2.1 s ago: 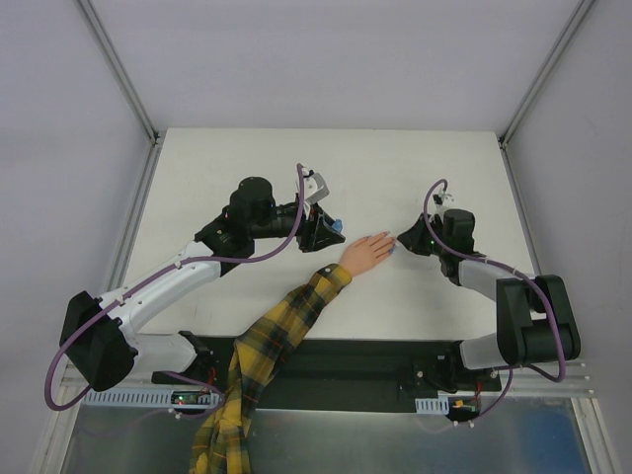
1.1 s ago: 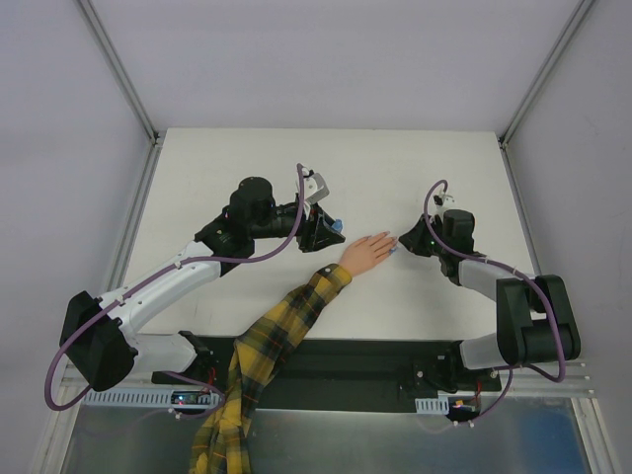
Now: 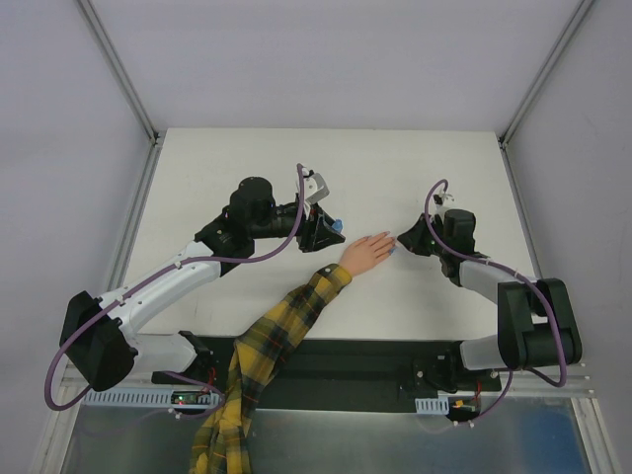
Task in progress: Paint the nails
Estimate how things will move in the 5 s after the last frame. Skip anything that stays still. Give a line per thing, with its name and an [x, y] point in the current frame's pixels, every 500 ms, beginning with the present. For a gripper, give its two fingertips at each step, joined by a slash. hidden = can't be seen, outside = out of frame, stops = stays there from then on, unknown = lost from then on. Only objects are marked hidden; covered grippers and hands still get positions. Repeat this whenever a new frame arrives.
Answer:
blue nail polish bottle: [336, 227] [337, 228] [338, 228] [338, 234] [342, 253] [347, 272] [347, 278] stops
white brush cap: [401, 240] [402, 239] [403, 239] [411, 236] [417, 242] [396, 270] [374, 271] [366, 254] [362, 261] stops
robot's left gripper: [343, 225]/[346, 233] [343, 226]/[346, 233] [344, 226]/[347, 234] [345, 232]/[348, 240] [351, 253]/[352, 262] [355, 273]/[355, 282] [356, 279]/[356, 289] stops
robot's right gripper: [400, 237]/[403, 237] [401, 238]/[403, 239] [402, 237]/[404, 237] [408, 232]/[411, 232] [422, 230]/[426, 230] [397, 262]/[400, 260] [369, 255]/[371, 252] [364, 246]/[368, 244] [361, 252]/[364, 250] stops

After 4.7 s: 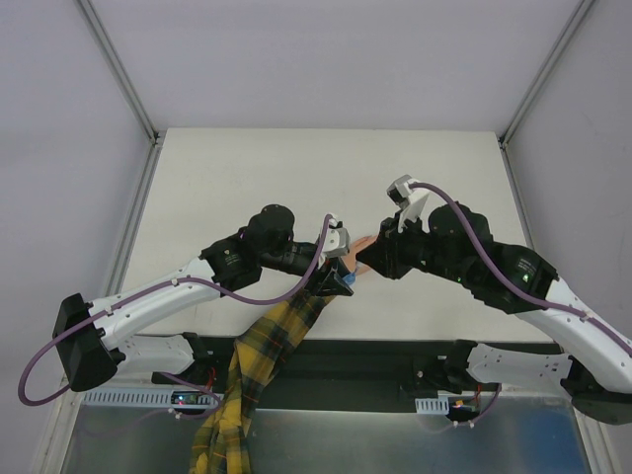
blue nail polish bottle: [349, 279] [349, 279] [349, 279] [346, 279] [341, 280] [339, 281] [341, 291] [341, 308] [340, 310] [339, 308] [329, 271]
white brush cap: [359, 263] [359, 264] [357, 267] [352, 268] [346, 270] [344, 271] [347, 281] [346, 298] [345, 300] [343, 299] [335, 262]
robot's left gripper: [356, 278]/[356, 288] [356, 277]/[356, 287] [356, 277]/[356, 287] [354, 274]/[355, 284] [347, 276]/[348, 285] [347, 273]/[348, 282] [352, 287]/[351, 297] [352, 308]/[348, 317] [351, 310]/[347, 319] [351, 312]/[346, 321] [334, 259]/[336, 267]
robot's right gripper: [359, 253]/[362, 251] [359, 255]/[362, 253] [356, 257]/[359, 255] [351, 261]/[354, 259] [344, 267]/[347, 265] [338, 272]/[351, 264] [357, 273]/[375, 251] [345, 293]/[346, 275] [344, 301]/[343, 290] [341, 296]/[341, 294] [334, 254]/[335, 252]

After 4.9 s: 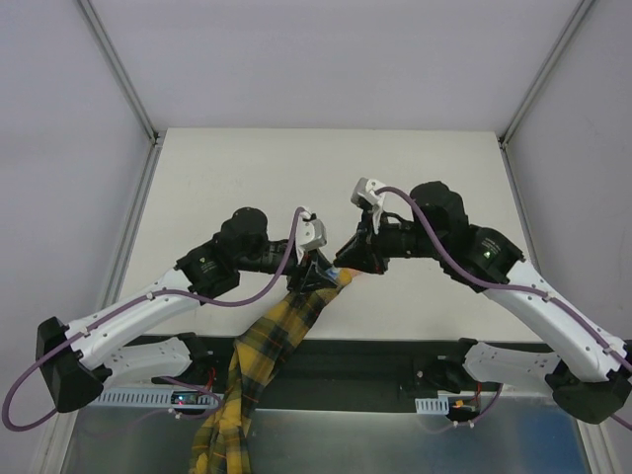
blue nail polish bottle: [331, 274] [315, 250] [312, 245] [332, 257] [329, 260] [328, 254] [328, 250] [326, 247] [323, 245] stops
white brush cap: [337, 265] [319, 240] [317, 234] [331, 247] [326, 245] [325, 240] [324, 236] [322, 234] [319, 233] stops
robot's left gripper: [338, 267]/[340, 276] [319, 240]/[322, 245] [320, 233]/[324, 239] [340, 251]/[341, 258] [339, 257]/[338, 264] [339, 250]/[338, 256] [338, 244]/[338, 251] [335, 241]/[336, 248] [333, 238]/[334, 245] stops
robot's right gripper: [335, 260]/[336, 258] [314, 235]/[317, 234] [311, 234]/[325, 230] [339, 260]/[361, 242] [347, 275]/[353, 271] [319, 264]/[321, 263] [315, 249]/[315, 250] [314, 253]/[315, 253] [309, 246]/[309, 246] [310, 254]/[310, 254] [306, 244]/[306, 245]

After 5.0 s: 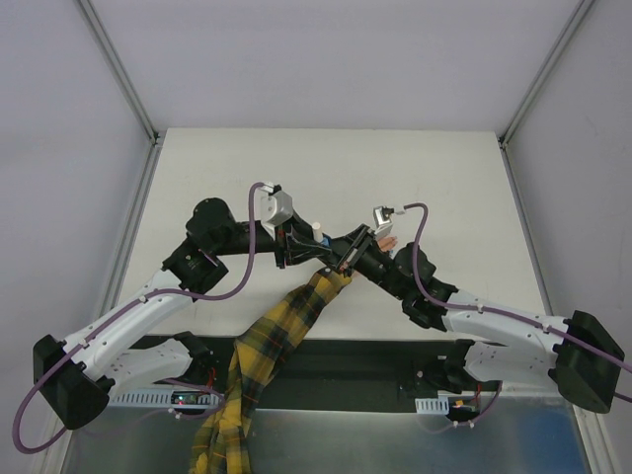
blue nail polish bottle: [322, 243] [321, 245] [320, 244] [320, 242] [320, 243] [319, 241] [320, 239] [323, 251] [326, 267] [327, 273] [327, 274]
white brush cap: [317, 231] [317, 233] [316, 232] [315, 231] [316, 232] [315, 229] [316, 227] [320, 239] [325, 253] [327, 260] [327, 261]
robot's left gripper: [332, 236]/[332, 243] [331, 238]/[332, 245] [330, 237]/[331, 244] [329, 235]/[331, 242] [329, 236]/[330, 243] [329, 233]/[330, 240] [330, 231]/[331, 238] [331, 240]/[332, 247] [337, 265]/[336, 272] [337, 271]/[335, 278] [337, 272]/[335, 279]
robot's right gripper: [306, 245]/[306, 245] [302, 246]/[302, 247] [305, 251]/[305, 252] [299, 242]/[299, 243] [302, 251]/[302, 252] [298, 240]/[298, 240] [297, 238]/[297, 239] [308, 253]/[313, 258] [358, 245]/[375, 222] [334, 258]/[340, 239] [327, 260]/[330, 243]

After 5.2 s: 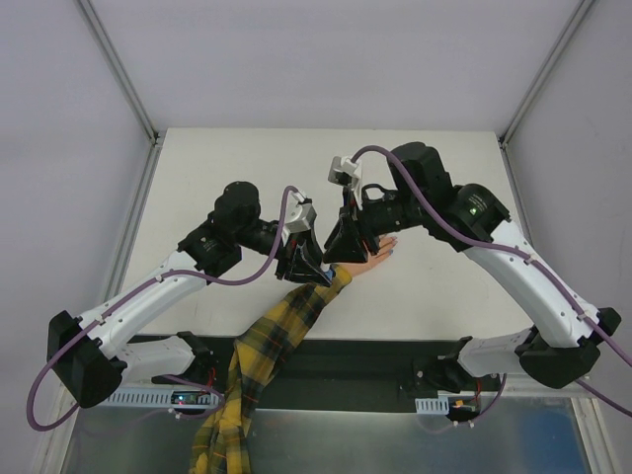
blue nail polish bottle: [327, 274] [328, 274] [325, 264] [321, 254] [325, 281] [323, 286] [324, 285] [324, 270] [317, 246] [316, 255] [323, 287]
white brush cap: [327, 261] [328, 262] [325, 253] [322, 245] [326, 269] [325, 273] [325, 274] [325, 259] [321, 236] [321, 245] [325, 274]
robot's left gripper: [337, 272]/[335, 279] [337, 271]/[335, 277] [329, 247]/[330, 253] [329, 245]/[330, 252] [336, 282]/[333, 288] [334, 286]/[331, 292] [335, 286]/[331, 292] [335, 269]/[334, 276] [323, 240]/[326, 246] [334, 264]/[334, 270] [335, 290]/[332, 296]
robot's right gripper: [324, 258]/[326, 247] [327, 253]/[328, 252] [322, 238]/[323, 238] [331, 241]/[353, 225] [330, 266]/[330, 245] [326, 277]/[322, 260] [322, 273]/[321, 266] [323, 260]/[322, 255] [316, 231]/[321, 229] [335, 248]/[350, 227] [327, 275]/[325, 258]

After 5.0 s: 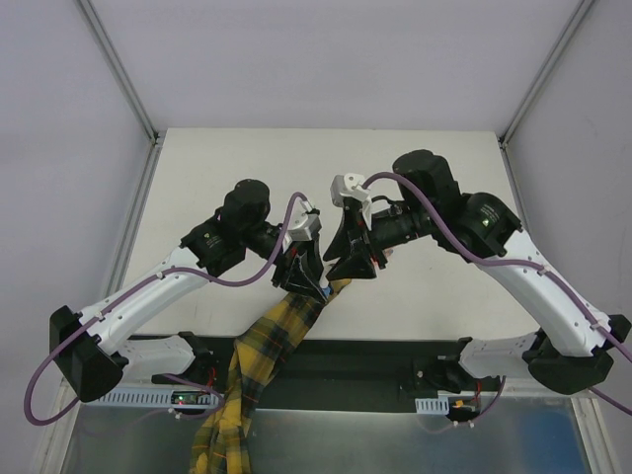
blue nail polish bottle: [324, 289] [324, 286] [325, 273] [319, 243] [320, 244] [323, 265] [324, 278] [322, 267] [317, 245] [320, 259] [321, 279]
white brush cap: [326, 276] [325, 274] [326, 263] [323, 236] [323, 237] [325, 255] [325, 266] [323, 256] [320, 236] [322, 248] [324, 265]
robot's left gripper: [335, 290]/[332, 296] [334, 291]/[331, 297] [335, 274]/[333, 280] [310, 216]/[314, 221] [325, 231]/[327, 237] [335, 273]/[333, 279] [334, 277]/[332, 282] [334, 261]/[333, 267] [323, 235]/[326, 240] [332, 262]/[331, 268] [332, 279]/[330, 284]
robot's right gripper: [327, 276]/[325, 259] [323, 279]/[320, 265] [321, 263]/[321, 261] [313, 211]/[315, 210] [331, 226]/[349, 210] [326, 260]/[327, 246] [322, 263]/[322, 255] [316, 250]/[317, 246] [322, 225]/[326, 224] [331, 246]/[346, 225] [321, 269]/[321, 263]

